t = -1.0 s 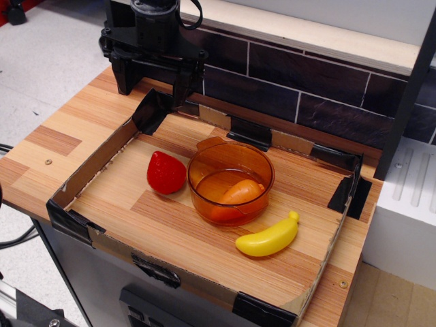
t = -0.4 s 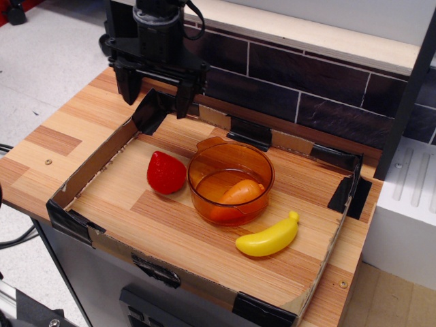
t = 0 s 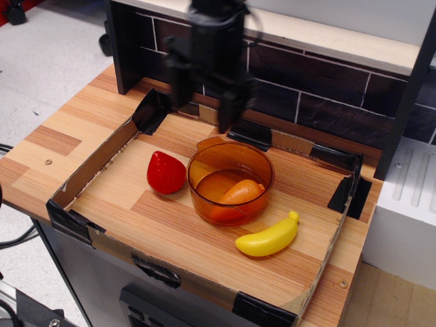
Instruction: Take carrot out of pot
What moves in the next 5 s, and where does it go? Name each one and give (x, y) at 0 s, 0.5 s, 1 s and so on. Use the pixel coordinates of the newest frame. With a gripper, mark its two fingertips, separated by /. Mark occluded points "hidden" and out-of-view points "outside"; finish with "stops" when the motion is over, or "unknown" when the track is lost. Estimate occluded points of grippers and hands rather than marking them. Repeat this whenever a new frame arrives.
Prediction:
orange toy carrot: (237, 200) (237, 200) (237, 200) (236, 199) (233, 195) (230, 195) (225, 193) (221, 163) (269, 123) (314, 147) (309, 166)
black robot gripper: (178, 108)/(223, 132) (201, 107)/(235, 143) (217, 136)/(248, 172) (220, 148)/(250, 185) (218, 166)/(247, 202) (215, 177)/(244, 209) (218, 184)/(240, 207) (214, 154)/(239, 181) (258, 116)/(287, 142) (300, 140)/(330, 166) (295, 158)/(322, 185)

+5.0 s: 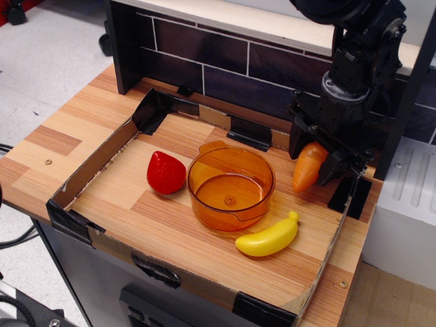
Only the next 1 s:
orange toy carrot: (309, 166) (304, 176) (298, 178)
black robot gripper: (295, 158)/(322, 185) (289, 161)/(325, 194) (288, 162)/(327, 196)

